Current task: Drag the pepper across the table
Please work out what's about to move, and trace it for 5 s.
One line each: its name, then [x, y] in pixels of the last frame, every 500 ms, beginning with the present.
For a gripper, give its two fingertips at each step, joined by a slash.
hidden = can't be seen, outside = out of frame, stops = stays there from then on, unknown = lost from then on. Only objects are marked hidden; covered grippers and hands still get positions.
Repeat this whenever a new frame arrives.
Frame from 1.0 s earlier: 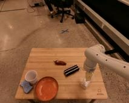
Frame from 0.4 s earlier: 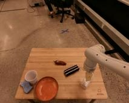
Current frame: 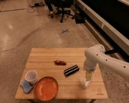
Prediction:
red chili pepper: [60, 63] [60, 63] [60, 63] [60, 63] [60, 63] [60, 63] [60, 63] [60, 63] [60, 63] [61, 62] [64, 59]
robot's right gripper: [86, 81]/[82, 70] [86, 81]/[82, 70] [86, 81]/[82, 70] [83, 79]/[78, 68] [73, 74]/[69, 64] [66, 71]/[63, 62] [63, 67]/[62, 59] [64, 67]/[62, 59] [64, 65]/[63, 63] [64, 62]/[64, 61] [67, 58]/[67, 58]

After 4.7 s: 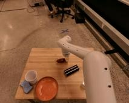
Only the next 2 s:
red chili pepper: [62, 61] [66, 59] [70, 57] [72, 56] [75, 56]
robot's right gripper: [65, 60]/[65, 59] [69, 57]/[69, 57] [73, 56]/[73, 56] [76, 56]/[76, 56] [78, 56]/[78, 54]

